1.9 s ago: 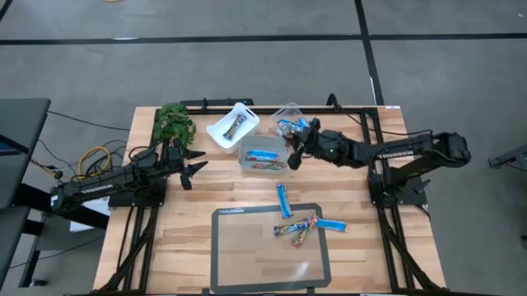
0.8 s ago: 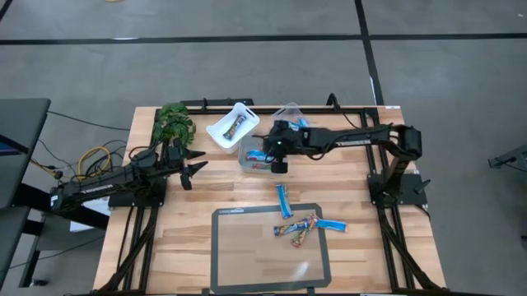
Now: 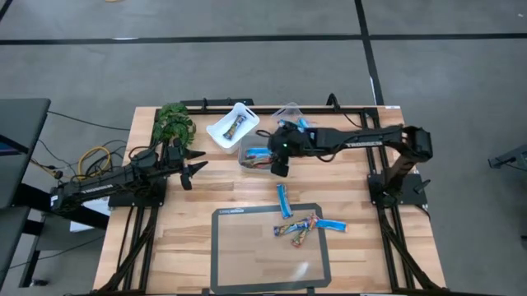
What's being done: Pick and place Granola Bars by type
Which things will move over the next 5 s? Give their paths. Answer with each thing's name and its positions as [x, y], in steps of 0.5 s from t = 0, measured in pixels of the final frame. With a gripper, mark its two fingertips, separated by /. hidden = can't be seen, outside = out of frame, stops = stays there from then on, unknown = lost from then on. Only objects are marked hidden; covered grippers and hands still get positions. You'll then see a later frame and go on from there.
blue granola bar: [283, 201] [283, 201] [283, 201] [283, 201] [283, 201] [270, 199] [246, 179] [235, 137] [235, 109] [230, 107] [231, 116]
robot's right gripper: [270, 154]/[272, 146] [290, 179]/[295, 173] [286, 194]/[293, 187] [279, 203]/[287, 196] [280, 205]/[287, 198] [277, 204]/[279, 202] [243, 189]/[244, 186] [234, 133]/[236, 130] [237, 109]/[238, 106] [228, 112]/[229, 109] [233, 118]/[234, 113]

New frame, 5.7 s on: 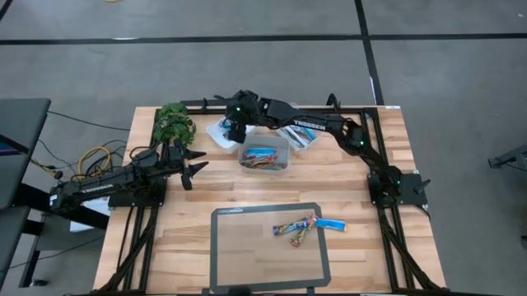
blue and purple patterned granola bar: [291, 227] [291, 227] [291, 227] [291, 227] [291, 227] [291, 227] [277, 226] [250, 204] [235, 176] [240, 146] [245, 115]
robot's right gripper: [231, 122]/[235, 112] [241, 175]/[242, 164] [255, 207]/[254, 195] [282, 229]/[279, 218] [294, 228]/[292, 218] [292, 231]/[291, 223] [280, 231]/[280, 230] [245, 221]/[245, 220] [226, 169]/[226, 168] [232, 145]/[232, 144] [244, 119]/[244, 117]

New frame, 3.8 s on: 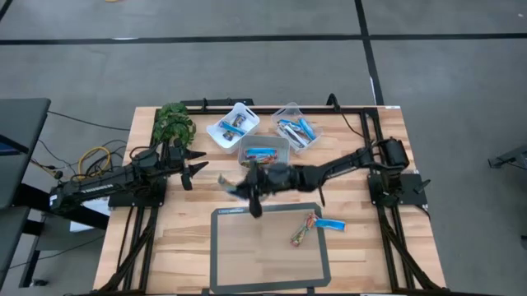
blue and purple patterned granola bar: [233, 188] [238, 158] [243, 127] [239, 111] [239, 118] [239, 122] stops
robot's right gripper: [230, 191]/[230, 190] [228, 155]/[228, 154] [240, 129]/[240, 128] [239, 111]/[239, 109] [235, 115]/[235, 112] [236, 119]/[236, 111] [234, 131]/[236, 121] [239, 168]/[240, 159] [279, 205]/[278, 196] [312, 233]/[305, 226] [310, 232]/[304, 225]

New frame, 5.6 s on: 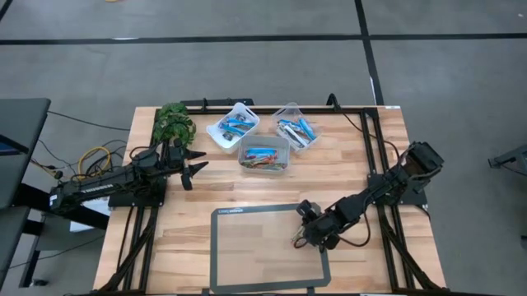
multicoloured granola bar: [305, 229] [289, 227] [275, 208] [265, 163] [262, 155] stops
robot's right gripper: [307, 229]/[302, 224] [296, 230]/[296, 230] [263, 207]/[263, 207] [257, 158]/[257, 158] [270, 151]/[271, 151] [267, 159]/[270, 150] [269, 198]/[267, 187] [309, 225]/[309, 215] [325, 227]/[327, 216] [328, 228]/[330, 218] [328, 224]/[328, 220]

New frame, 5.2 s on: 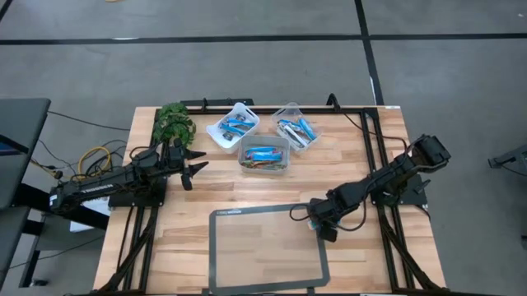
blue granola bar: [324, 224] [291, 211] [284, 184] [282, 155] [287, 137] [292, 126] stops
grey-bordered silicone mat: [268, 249] [254, 246] [253, 242] [256, 238] stops
robot's right gripper: [324, 224]/[324, 222] [288, 217]/[288, 216] [276, 203]/[276, 203] [274, 160]/[275, 160] [289, 127]/[290, 127] [297, 131]/[299, 129] [293, 143]/[299, 135] [308, 181]/[308, 168] [324, 199]/[320, 186] [333, 198]/[329, 185] [333, 193]/[330, 180]

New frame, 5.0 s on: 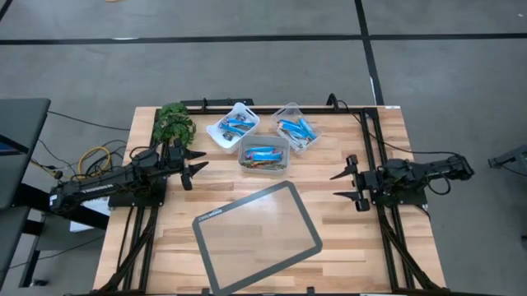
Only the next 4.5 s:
grey-bordered silicone mat: [256, 237] [256, 237] [256, 237] [262, 237] [268, 237] stops

